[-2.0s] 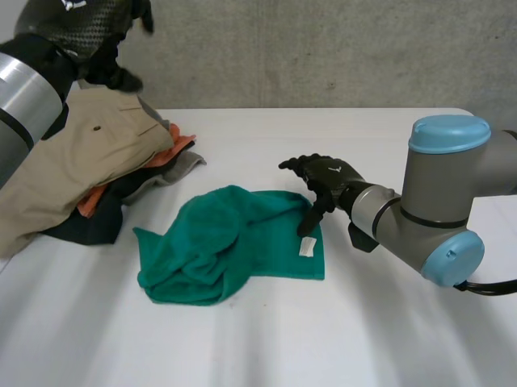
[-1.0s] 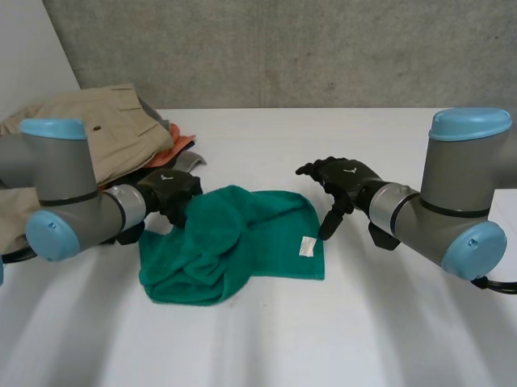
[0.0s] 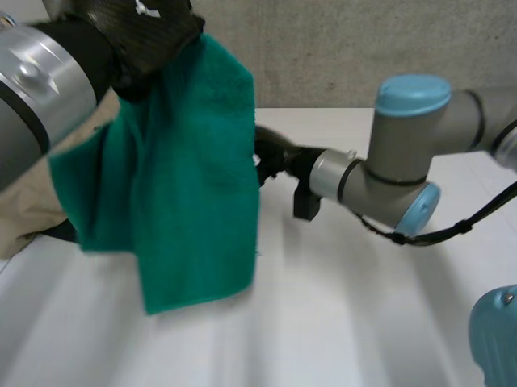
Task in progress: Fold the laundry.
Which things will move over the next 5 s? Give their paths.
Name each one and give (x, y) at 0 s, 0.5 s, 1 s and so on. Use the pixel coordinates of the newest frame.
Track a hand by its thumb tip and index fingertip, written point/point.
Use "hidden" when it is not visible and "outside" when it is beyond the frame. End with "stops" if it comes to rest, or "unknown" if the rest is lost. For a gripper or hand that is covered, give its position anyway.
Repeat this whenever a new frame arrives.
green towel: (174, 179) (220, 194) (274, 157) (273, 193) (271, 229) (276, 234) (288, 193) (300, 151) (287, 149) (267, 157) (254, 167)
left robot hand: (150, 93)/(184, 56) (175, 138)/(199, 108) (155, 143)/(170, 117) (149, 199)/(170, 165) (142, 256)/(170, 214) (136, 255)/(165, 213) (132, 168)/(151, 140) (128, 80)/(138, 67) outside outside outside
right robot hand: (254, 188)/(228, 153) (265, 207)/(250, 186) (348, 172)/(336, 148) (365, 207)/(346, 175) (382, 242)/(356, 201) (403, 237)/(375, 195) (429, 171)/(409, 141) (455, 105)/(442, 87) (415, 123)/(399, 93) (358, 163)/(336, 115) (316, 199)/(292, 141)

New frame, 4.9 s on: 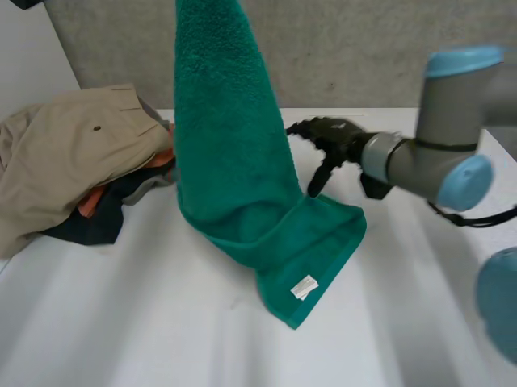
green towel: (251, 163) (267, 185) (277, 209) (281, 185) (252, 160) (266, 174) (279, 188) (288, 196) (288, 196) (287, 197) (282, 197)
left robot hand: outside outside (154, 161)/(162, 144) (148, 90)/(159, 71) (142, 32)/(163, 17) (144, 93)/(159, 77) (145, 154)/(156, 137) (144, 193)/(152, 176) (137, 201)/(147, 184) (130, 200)/(142, 184) (127, 176)/(137, 162)
right robot hand: (312, 194)/(286, 132) (335, 216)/(316, 176) (362, 254)/(339, 215) (368, 191)/(342, 143) (336, 217)/(311, 181) (362, 214)/(338, 176) (387, 210)/(365, 171) (401, 213)/(374, 178) (414, 220)/(383, 195) (427, 217)/(404, 200) (397, 209)/(377, 199)

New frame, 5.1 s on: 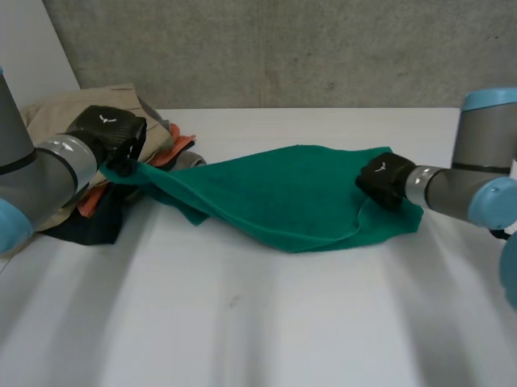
green towel: (281, 198) (280, 199) (280, 200) (283, 191) (293, 165) (301, 153) (305, 194) (310, 229) (311, 161) (312, 37) (314, 175)
left robot hand: (127, 172)/(136, 157) (123, 170)/(133, 155) (120, 168)/(130, 153) (121, 151)/(131, 137) (129, 110)/(138, 97) (135, 101)/(146, 88) (138, 217)/(155, 200) (137, 290)/(158, 271) (164, 161)/(177, 149) outside (146, 266)/(166, 246)
right robot hand: (391, 207)/(372, 198) (386, 211)/(367, 202) (380, 214)/(363, 205) (396, 191)/(380, 181) (442, 130)/(429, 116) (480, 102)/(468, 86) (486, 206)/(469, 192) (499, 266)/(481, 256) (481, 168)/(467, 157) outside (515, 239)/(502, 227)

